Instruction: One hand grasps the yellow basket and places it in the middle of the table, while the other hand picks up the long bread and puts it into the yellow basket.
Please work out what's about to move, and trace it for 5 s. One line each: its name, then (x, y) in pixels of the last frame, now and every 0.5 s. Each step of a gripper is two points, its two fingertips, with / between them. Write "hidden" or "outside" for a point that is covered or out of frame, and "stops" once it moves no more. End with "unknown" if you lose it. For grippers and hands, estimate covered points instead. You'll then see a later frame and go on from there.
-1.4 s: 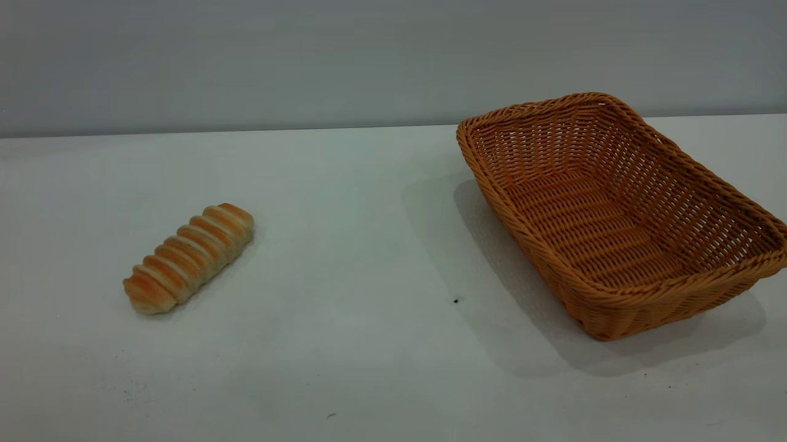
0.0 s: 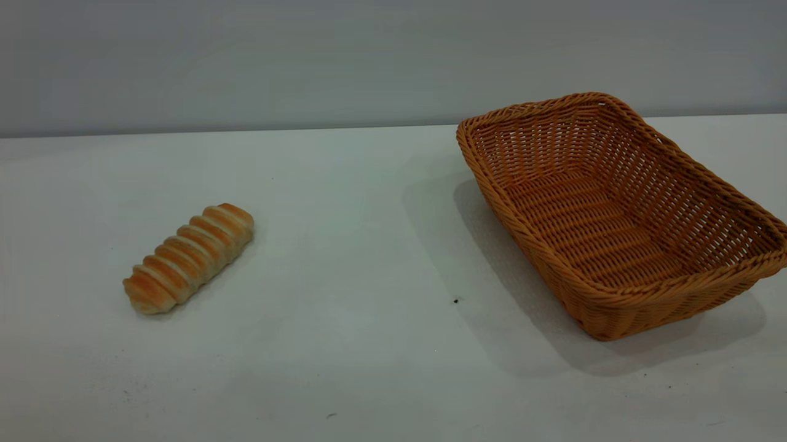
robot's right gripper: outside outside outside outside outside outside outside outside outside outside (756, 187)/outside

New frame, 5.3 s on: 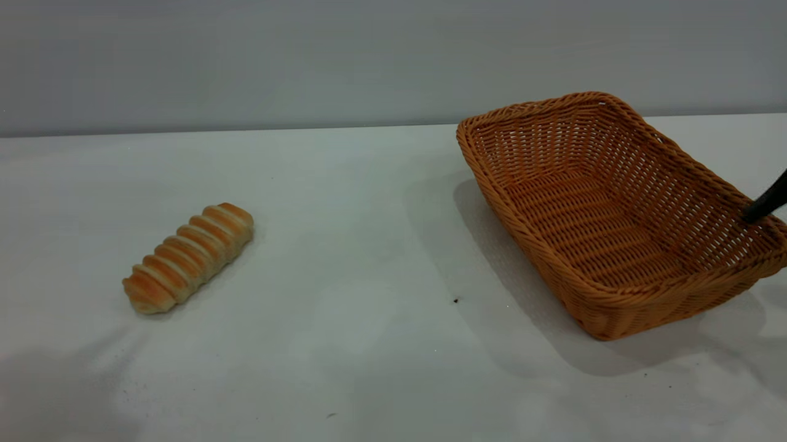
yellow-brown wicker basket: (621, 216) (621, 216) (621, 216) (619, 215) (614, 214) (578, 208) (545, 228) (498, 248) (448, 268) (400, 276) (369, 272)
robot's right gripper: (752, 215)/outside (740, 239)/outside (708, 258)/(755, 307) (691, 263)/(732, 313) (655, 266)/(692, 313) (661, 293)/(675, 311) (658, 309)/(665, 316) (643, 326)/(650, 331) (578, 294)/(586, 295) (539, 270)/(546, 272) (513, 293)/(520, 296)

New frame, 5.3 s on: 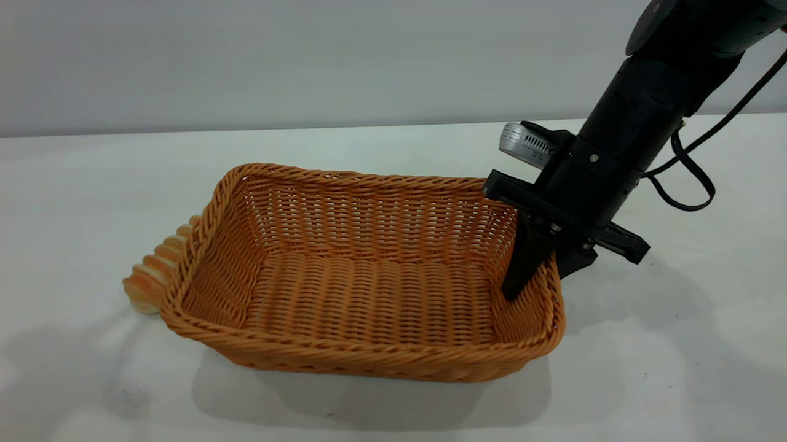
robot's left gripper: outside outside outside outside outside (86, 83)/(105, 83) (94, 138)/(113, 139) (95, 156)/(114, 157) (92, 157)/(111, 159) (86, 201)/(110, 208) (89, 256)/(120, 266)
robot's right gripper: (512, 292)/(520, 296) (491, 279)/(531, 296) (496, 257)/(538, 272) (566, 159)/(608, 176) outside outside outside outside outside outside outside

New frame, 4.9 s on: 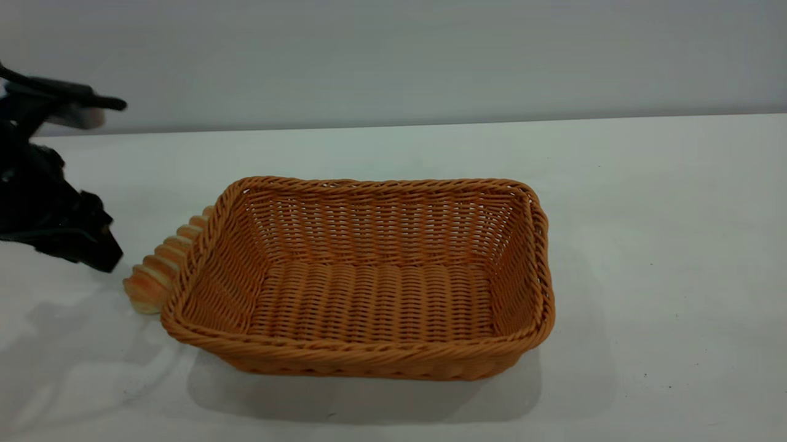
long ridged bread: (189, 258) (189, 258) (188, 258) (185, 253) (177, 234) (203, 191) (241, 142) (280, 199) (307, 224) (353, 242) (355, 246)
robot's left gripper: (84, 251)/(115, 261) (116, 237)/(143, 247) (134, 278)/(156, 290) (123, 296)/(138, 305) (126, 291)/(128, 292) (79, 199)/(80, 199) (157, 160)/(158, 161) (190, 197)/(190, 198) (227, 227)/(227, 228) (285, 241)/(285, 241) (284, 251)/(285, 253)

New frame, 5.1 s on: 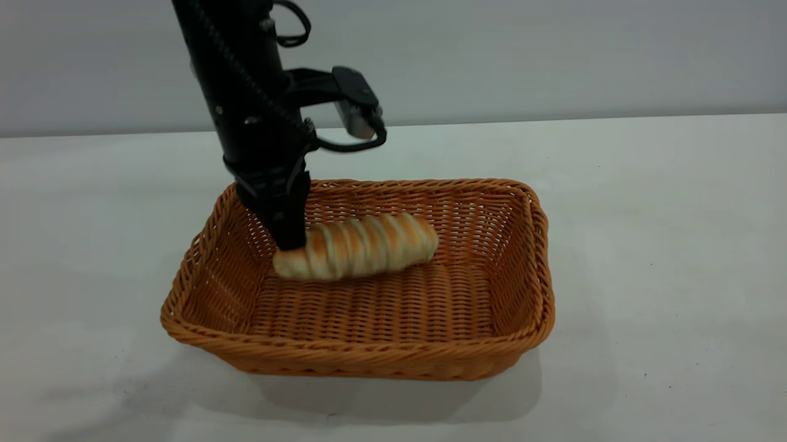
long ridged bread: (355, 247) (352, 255) (349, 264) stops
robot's left gripper: (290, 240)/(291, 244) (308, 213)/(317, 235) outside outside outside outside outside outside outside outside outside

